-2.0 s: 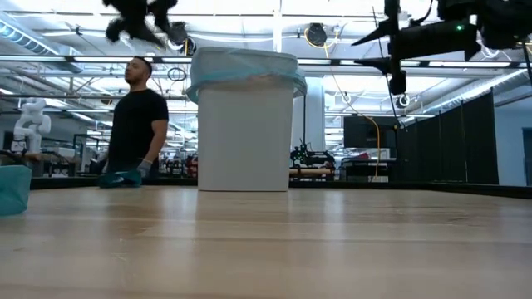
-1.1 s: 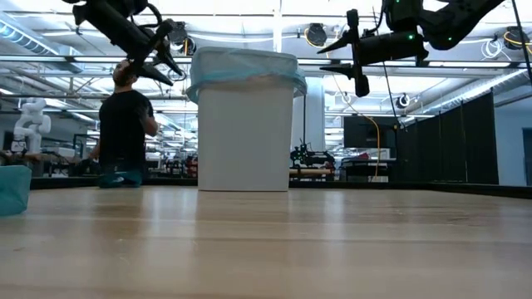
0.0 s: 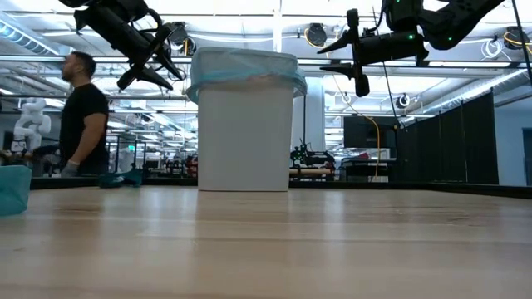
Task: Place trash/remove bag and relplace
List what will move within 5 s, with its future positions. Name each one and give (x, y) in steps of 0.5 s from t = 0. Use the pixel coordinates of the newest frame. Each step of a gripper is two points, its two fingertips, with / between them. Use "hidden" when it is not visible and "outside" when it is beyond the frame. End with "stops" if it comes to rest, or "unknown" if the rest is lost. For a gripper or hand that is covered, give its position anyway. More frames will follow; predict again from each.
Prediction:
robot's left gripper: (174, 88)/(182, 80) (174, 89)/(182, 80) (172, 91)/(180, 83) (168, 95)/(176, 87) (167, 95)/(176, 87) (167, 95)/(176, 87) (170, 104)/(178, 95) (179, 110)/(184, 97) (178, 96)/(181, 83) (181, 96)/(184, 83) (184, 96)/(187, 83)
robot's right gripper: (318, 53)/(321, 66) (319, 61)/(322, 74) (310, 73)/(313, 86) (302, 83)/(304, 96) (299, 59)/(299, 73) stops

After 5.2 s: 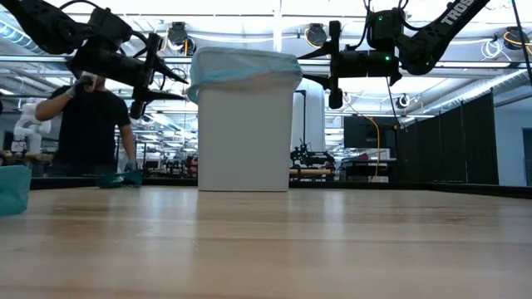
white plastic trash bin: (244, 125) (244, 125) (244, 125) (244, 125) (244, 125) (247, 122) (248, 115) (248, 108) (249, 99) (247, 114) (245, 108)
light blue trash bag: (244, 71) (244, 71) (244, 71) (244, 71) (244, 71) (246, 59) (248, 49) (249, 39) (249, 25) (245, 39) (243, 26)
robot's left gripper: (185, 96)/(189, 83) (185, 98)/(189, 85) (186, 96)/(189, 84) (188, 105)/(192, 93) (193, 90)/(193, 90) (195, 57)/(195, 57) (198, 37)/(198, 37) (196, 33)/(196, 33) (195, 16)/(195, 16) (197, 33)/(197, 32) (195, 15)/(195, 15)
robot's right gripper: (298, 58)/(299, 72) (298, 59)/(299, 72) (298, 59)/(299, 72) (298, 59)/(299, 73) (298, 62)/(298, 69) (301, 55)/(301, 56) (302, 45)/(302, 45) (300, 37)/(300, 37) (300, 25)/(300, 25) (295, 32)/(295, 32) (294, 25)/(294, 25)

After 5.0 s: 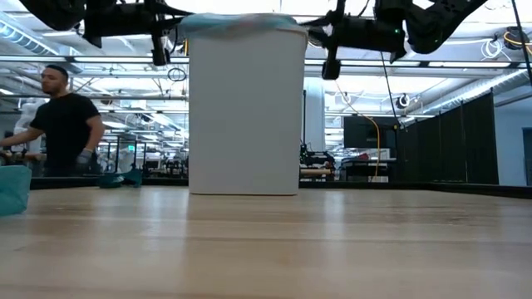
light blue trash bag: (243, 26) (239, 12) (240, 8) (243, 8) (244, 8) stops
robot's left gripper: (195, 15)/(195, 15) (197, 6)/(197, 6) outside outside outside outside outside outside outside outside outside
robot's right gripper: (294, 25)/(294, 25) (292, 17)/(292, 17) outside outside outside outside outside outside outside outside outside

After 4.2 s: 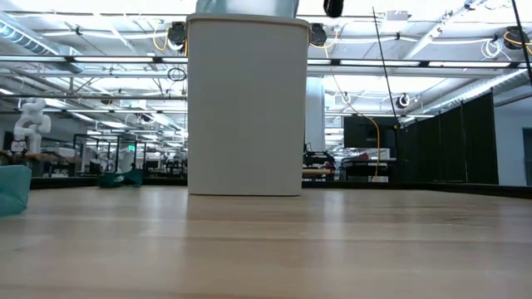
robot's left gripper: outside outside outside outside outside outside (176, 48)/(179, 42) (182, 63)/(182, 63) (204, 85)/(204, 85) (214, 77)/(214, 77) (220, 69)/(220, 69)
robot's right gripper: outside outside outside outside outside outside outside/(337, 5) (334, 31)/(334, 31) (311, 30)/(311, 30) (304, 37)/(304, 37) (307, 42)/(307, 42)

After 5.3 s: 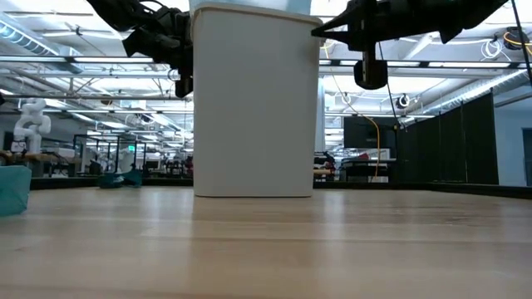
white plastic trash bin: (254, 101) (251, 99) (254, 97) (265, 96) (270, 98) stops
light blue trash bag: (254, 6) (286, 12) (272, 10) (233, 3) (259, 3) (279, 3) stops
robot's left gripper: (220, 68)/(220, 68) (221, 53)/(221, 53) (212, 43)/(212, 43) (214, 41)/(214, 41) (220, 49)/(220, 49) (201, 65)/(201, 65) (182, 33)/(182, 33) outside outside outside outside
robot's right gripper: (312, 33)/(312, 33) (310, 51)/(310, 51) (310, 46)/(310, 46) (312, 53)/(312, 53) (316, 58)/(316, 58) (315, 57)/(315, 57) (333, 40)/(333, 40) outside outside outside outside

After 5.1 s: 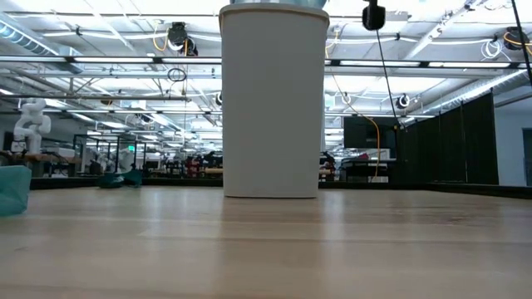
robot's right gripper: outside outside/(330, 8) outside/(326, 16) (324, 1)/(325, 18) (318, 2)/(319, 19) (318, 11)/(318, 12) (318, 5)/(318, 5) stops

